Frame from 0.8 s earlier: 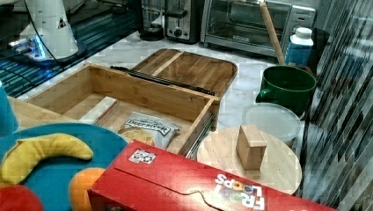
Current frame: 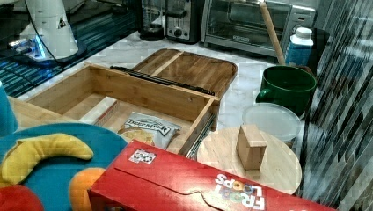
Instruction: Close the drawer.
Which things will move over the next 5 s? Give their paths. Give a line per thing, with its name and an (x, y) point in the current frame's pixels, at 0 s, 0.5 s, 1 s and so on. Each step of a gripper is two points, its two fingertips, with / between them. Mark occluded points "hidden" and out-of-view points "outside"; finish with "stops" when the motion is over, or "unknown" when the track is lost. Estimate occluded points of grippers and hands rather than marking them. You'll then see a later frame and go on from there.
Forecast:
wooden drawer with black handle: (122, 114) (122, 114) (122, 114) (122, 114) (122, 114) (122, 114) (121, 115) (115, 119) (106, 127) (91, 140) (73, 158)
Deep River chip bag: (147, 132) (147, 132) (147, 132) (147, 132) (147, 132) (147, 132) (146, 133) (142, 136) (133, 145) hidden hidden
slim white box: (97, 114) (97, 114) (97, 114) (97, 114) (97, 114) (97, 114) (95, 115) (91, 118) (80, 126) hidden hidden
black robot gripper: outside outside (176, 21)/(178, 21) (177, 38)/(180, 38) (176, 50)/(179, 51) (174, 62)/(177, 62) (166, 73)/(169, 74) (149, 84)/(153, 85) (141, 92)/(144, 93) (131, 104)/(135, 106) (121, 120)/(125, 122)

